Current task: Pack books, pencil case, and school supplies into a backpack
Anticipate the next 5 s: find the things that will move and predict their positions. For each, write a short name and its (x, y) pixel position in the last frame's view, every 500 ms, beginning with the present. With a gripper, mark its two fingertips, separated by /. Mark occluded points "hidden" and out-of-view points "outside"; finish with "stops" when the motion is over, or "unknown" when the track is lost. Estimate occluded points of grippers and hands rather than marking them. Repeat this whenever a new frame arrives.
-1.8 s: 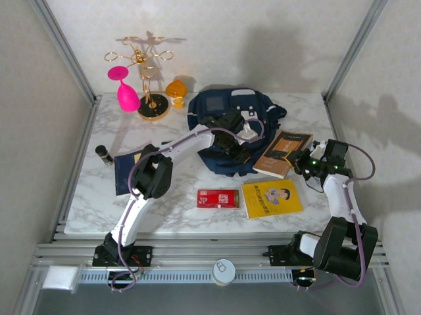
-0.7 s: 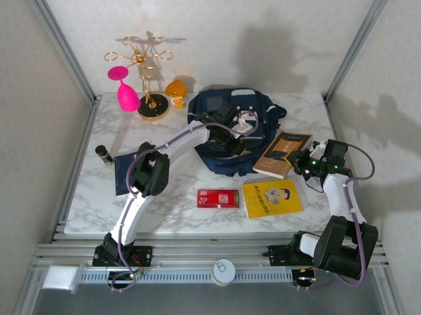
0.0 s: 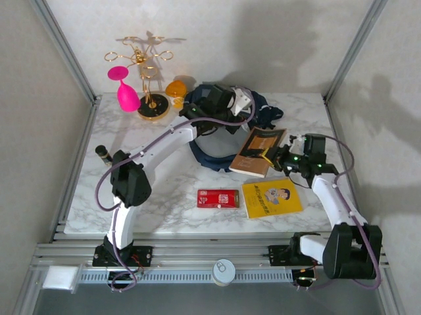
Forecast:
brown book: (259, 152) (246, 154) (226, 135) (230, 135) (228, 131) (228, 127) (230, 123) hidden hidden hidden hidden
left gripper: (239, 129)/(236, 131) (239, 121)/(236, 123) (236, 122)/(232, 125) (234, 125)/(231, 127) (235, 125)/(232, 127) (235, 126)/(232, 128) (236, 134)/(233, 138) (247, 155)/(243, 164) (265, 177)/(260, 186) (266, 185)/(262, 192) (263, 186)/(261, 194)
right gripper: (261, 155)/(264, 159) (250, 157)/(254, 161) (230, 135)/(234, 138) (236, 136)/(239, 142) (233, 145)/(234, 151) (231, 151)/(231, 157) (238, 149)/(237, 155) (262, 157)/(260, 165) (273, 191)/(277, 205) (275, 197)/(287, 218) (279, 183)/(295, 207)

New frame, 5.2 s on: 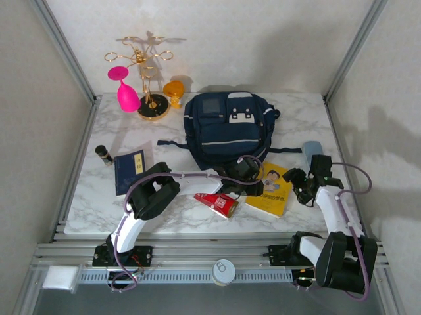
yellow book: (270, 189) (270, 189) (270, 187) (270, 185) (274, 180) (280, 144) (264, 125) (255, 129) (255, 131) (260, 128) (263, 129)
left gripper: (263, 186)/(261, 194) (264, 183)/(261, 190) (263, 183)/(261, 189) (263, 184)/(261, 189) (269, 180)/(267, 184) (262, 146)/(261, 151) (243, 133)/(243, 138) (240, 129)/(239, 134) (240, 129)/(239, 134) (244, 128)/(243, 133) (247, 130)/(246, 135)
right gripper: (282, 176)/(298, 200) (271, 189)/(289, 215) (272, 184)/(287, 207) (275, 188)/(284, 200) (279, 183)/(283, 188) (285, 154)/(288, 159) (276, 139)/(279, 144) (270, 144)/(276, 151) (262, 144)/(279, 160) (264, 139)/(279, 157) (269, 143)/(276, 153)

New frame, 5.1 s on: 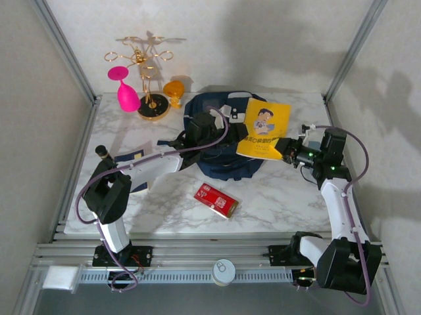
yellow book: (264, 129) (295, 138) (295, 142) (293, 146) (282, 150) (245, 147) (232, 138) (233, 137) (232, 135) hidden hidden
left gripper: (247, 131)/(246, 136) (248, 146)/(245, 156) (247, 164)/(240, 172) (243, 152)/(238, 158) (239, 138)/(235, 142) (235, 125)/(232, 128) (236, 126)/(233, 128) (237, 127)/(234, 129) (239, 129)/(235, 132) (234, 138)/(231, 143) (228, 148)/(225, 156)
right gripper: (270, 144)/(275, 152) (297, 148)/(299, 152) (295, 152)/(298, 156) (294, 155)/(297, 159) (285, 158)/(288, 163) (251, 155)/(255, 160) (239, 143)/(244, 149) (242, 146)/(246, 154) (237, 152)/(237, 159) (235, 149)/(234, 156) (234, 143)/(233, 151)

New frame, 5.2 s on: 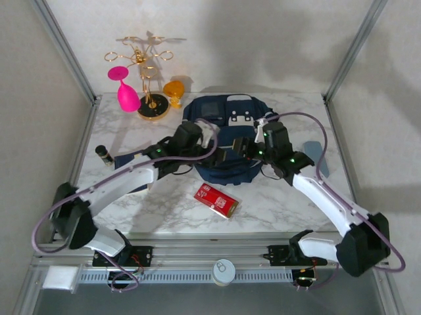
dark blue book: (131, 173) (131, 173) (131, 173) (137, 168) (139, 167) (139, 167) (139, 167) (139, 167) (139, 167) (139, 166) (156, 150)
left gripper: (226, 152)/(222, 161) (160, 163)/(154, 173) (134, 171)/(127, 181) (144, 170)/(137, 180) (147, 170)/(140, 180) (147, 170)/(139, 180) (146, 171)/(139, 180) (146, 171)/(139, 180) (146, 171)/(139, 180) (146, 170)/(139, 180) (139, 148)/(141, 157)
right gripper: (234, 141)/(232, 149) (201, 158)/(200, 167) (191, 163)/(191, 172) (190, 163)/(189, 173) (178, 163)/(178, 172) (163, 162)/(164, 171) (152, 162)/(153, 171) (152, 162)/(153, 169) (152, 162)/(153, 168) (152, 161)/(154, 167) (161, 143)/(162, 148)

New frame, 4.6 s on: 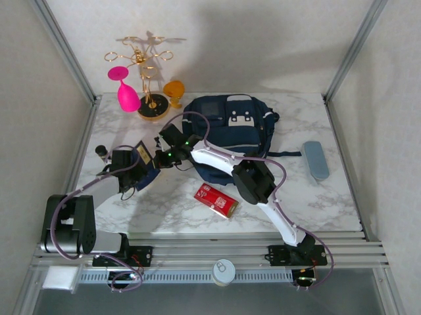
dark blue book: (139, 165) (160, 146) (166, 135) (174, 129) (184, 126) (194, 123) (201, 122) (216, 126) (249, 133) (281, 140) (293, 144)
left gripper: (146, 170)/(139, 180) (137, 142)/(141, 152) (155, 131)/(149, 154) (167, 124)/(158, 149) (176, 121)/(168, 139) (185, 119)/(178, 129) (191, 119)/(186, 125) (203, 127)/(198, 133) (225, 145)/(219, 151) (246, 163)/(240, 170) (252, 167)/(246, 173)
right gripper: (153, 161)/(155, 167) (163, 138)/(164, 144) (173, 131)/(175, 136) (182, 130)/(186, 137) (190, 132)/(199, 143) (197, 134)/(211, 149) (206, 136)/(216, 147) (222, 138)/(227, 144) (250, 144)/(255, 149) (278, 150)/(282, 155) (289, 153)/(292, 157)

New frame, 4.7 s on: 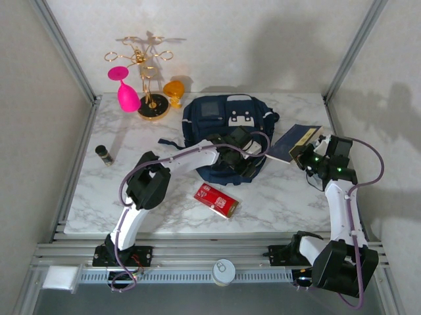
navy backpack: (228, 137) (228, 137) (228, 137) (228, 138) (227, 138) (227, 138) (227, 138) (227, 138) (228, 139) (241, 136) (240, 135)
dark blue book: (294, 143) (293, 144) (291, 145) (274, 152) (240, 148) (234, 140) (235, 139) (233, 131) (232, 129) hidden hidden
left gripper: (255, 171)/(249, 177) (250, 165)/(245, 170) (245, 159)/(241, 163) (240, 138)/(236, 141) (239, 131)/(236, 134) (238, 129)/(235, 131) (238, 129)/(235, 131) (237, 128)/(234, 131) (238, 127)/(235, 129) (278, 131)/(272, 137) (220, 108)/(223, 120)
right gripper: (289, 152)/(293, 157) (289, 153)/(292, 157) (288, 154)/(291, 158) (274, 161)/(278, 166) (241, 156)/(245, 161) (240, 144)/(251, 156) (242, 160)/(243, 165) (239, 151)/(240, 156) (250, 142)/(249, 148) (290, 137)/(289, 143) (254, 144)/(253, 151)

